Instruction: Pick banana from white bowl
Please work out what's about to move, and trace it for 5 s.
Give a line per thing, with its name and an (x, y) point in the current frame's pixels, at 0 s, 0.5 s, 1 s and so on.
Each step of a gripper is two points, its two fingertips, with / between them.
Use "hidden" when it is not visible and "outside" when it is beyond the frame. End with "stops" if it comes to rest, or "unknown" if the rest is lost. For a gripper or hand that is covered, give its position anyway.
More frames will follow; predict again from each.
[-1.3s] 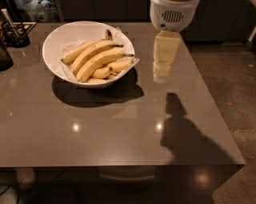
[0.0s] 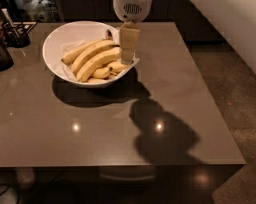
robot gripper: (126, 63)/(127, 27) (120, 57)/(121, 24) (115, 56)/(116, 24) (111, 56)/(111, 26) (108, 60)/(107, 31) (106, 63)/(105, 35) (107, 65)/(105, 39) (107, 67)/(106, 41) (108, 66)/(106, 45) (108, 63)/(107, 50) (108, 62)/(107, 52)

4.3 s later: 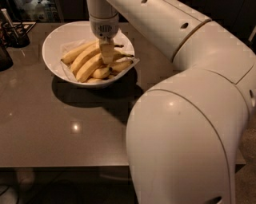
yellow banana: (101, 61) (100, 61) (100, 61) (100, 59) (100, 57) (100, 56) (99, 53) (96, 52) (96, 52) (101, 54) (104, 55)
robot gripper: (108, 64)/(107, 48) (108, 62)/(107, 52) (108, 62)/(107, 52) (107, 59)/(107, 49) (107, 56)/(106, 46) (106, 53)/(104, 44) (103, 49)/(100, 41) (99, 47)/(95, 40) (98, 47)/(95, 40) (99, 49)/(95, 38) (100, 56)/(95, 35)

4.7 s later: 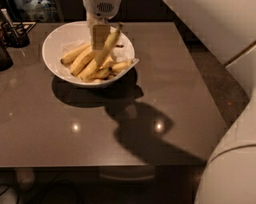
robot gripper: (99, 49)/(95, 37) (101, 59)/(96, 33) (103, 62)/(97, 32) (104, 61)/(99, 31) (105, 57)/(102, 28) (106, 53)/(104, 26) (105, 51)/(104, 28) (105, 52)/(104, 32) (105, 56)/(104, 37) (107, 60)/(105, 42) (108, 64)/(106, 46)

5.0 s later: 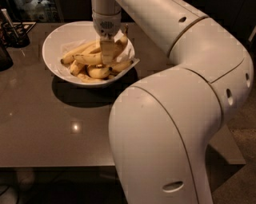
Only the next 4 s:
yellow banana: (105, 54) (105, 55) (104, 54) (102, 52) (104, 52) (104, 53) (106, 54) (112, 60) (118, 73)
robot gripper: (108, 64)/(106, 46) (108, 64)/(106, 51) (107, 62)/(106, 51) (106, 59)/(104, 49) (108, 62)/(106, 50) (108, 64)/(107, 51) (110, 66)/(109, 52) (114, 73)/(113, 58) (119, 87)/(118, 71)

